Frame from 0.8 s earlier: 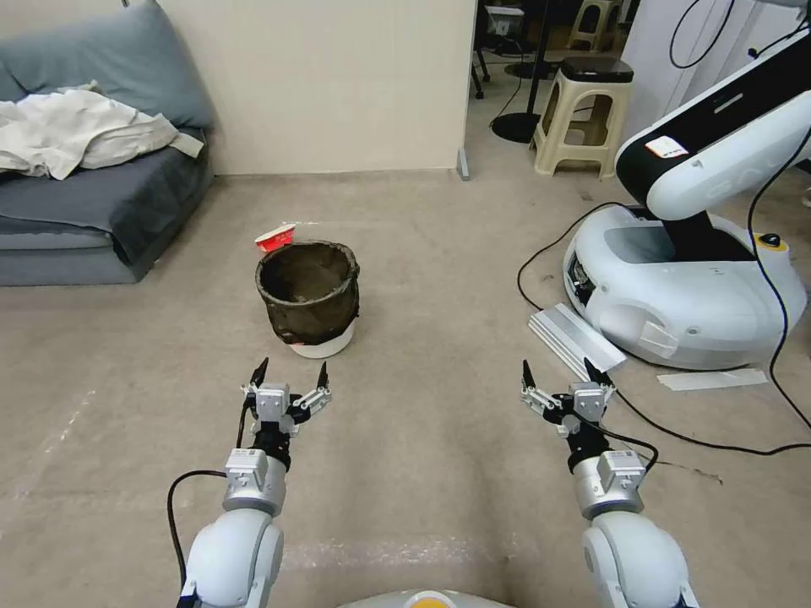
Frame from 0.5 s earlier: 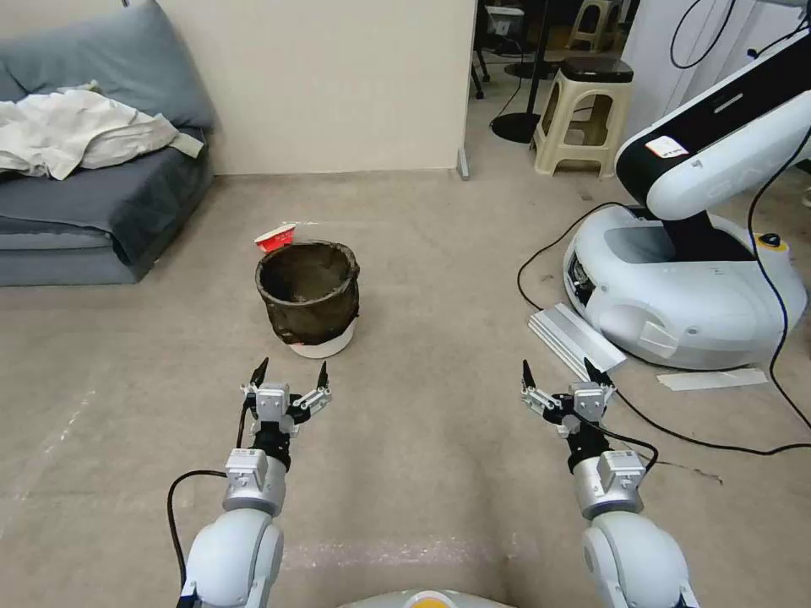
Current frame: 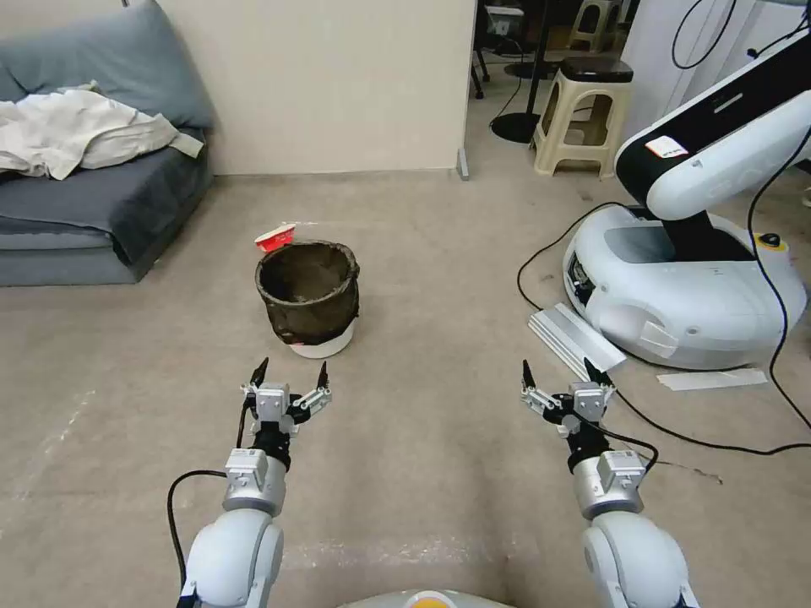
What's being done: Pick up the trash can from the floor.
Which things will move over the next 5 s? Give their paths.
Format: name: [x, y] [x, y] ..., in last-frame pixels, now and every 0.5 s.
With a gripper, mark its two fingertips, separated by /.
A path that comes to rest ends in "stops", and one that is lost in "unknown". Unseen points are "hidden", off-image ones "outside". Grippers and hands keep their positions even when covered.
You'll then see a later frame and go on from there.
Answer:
white trash can with black liner: [308, 298] [308, 298] [308, 298] [308, 298] [308, 298] [312, 297] [325, 296] [346, 293] [368, 291] [386, 291] [386, 309]
robot's left gripper: [269, 359]/[326, 362] [269, 359]/[326, 362] [259, 356]/[319, 359] [200, 348]/[277, 350] stops
robot's right gripper: [586, 355]/[526, 357] [586, 355]/[526, 357] [594, 354]/[532, 355] [652, 361]/[577, 353] [647, 363]/[572, 356] [651, 363]/[575, 355] stops

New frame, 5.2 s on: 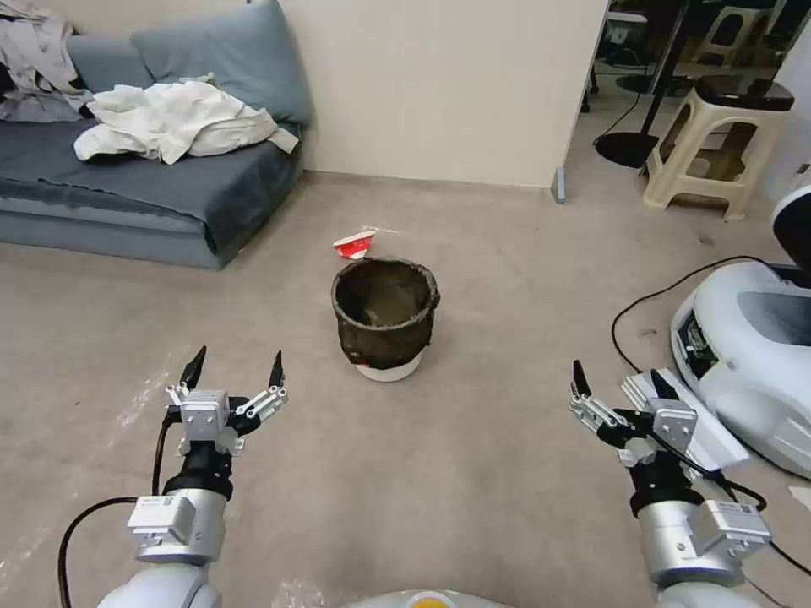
white trash can with black liner: [385, 318] [384, 347] [382, 374] [381, 380] stops
robot's left gripper: [206, 349]/[282, 351] [206, 349]/[282, 351] [209, 351]/[283, 352] [255, 353]/[315, 356] [290, 341]/[343, 344] [313, 342]/[363, 345] [316, 357]/[364, 359] [314, 363]/[362, 366] [315, 368]/[352, 369] [328, 372]/[338, 372] [330, 371]/[333, 371]

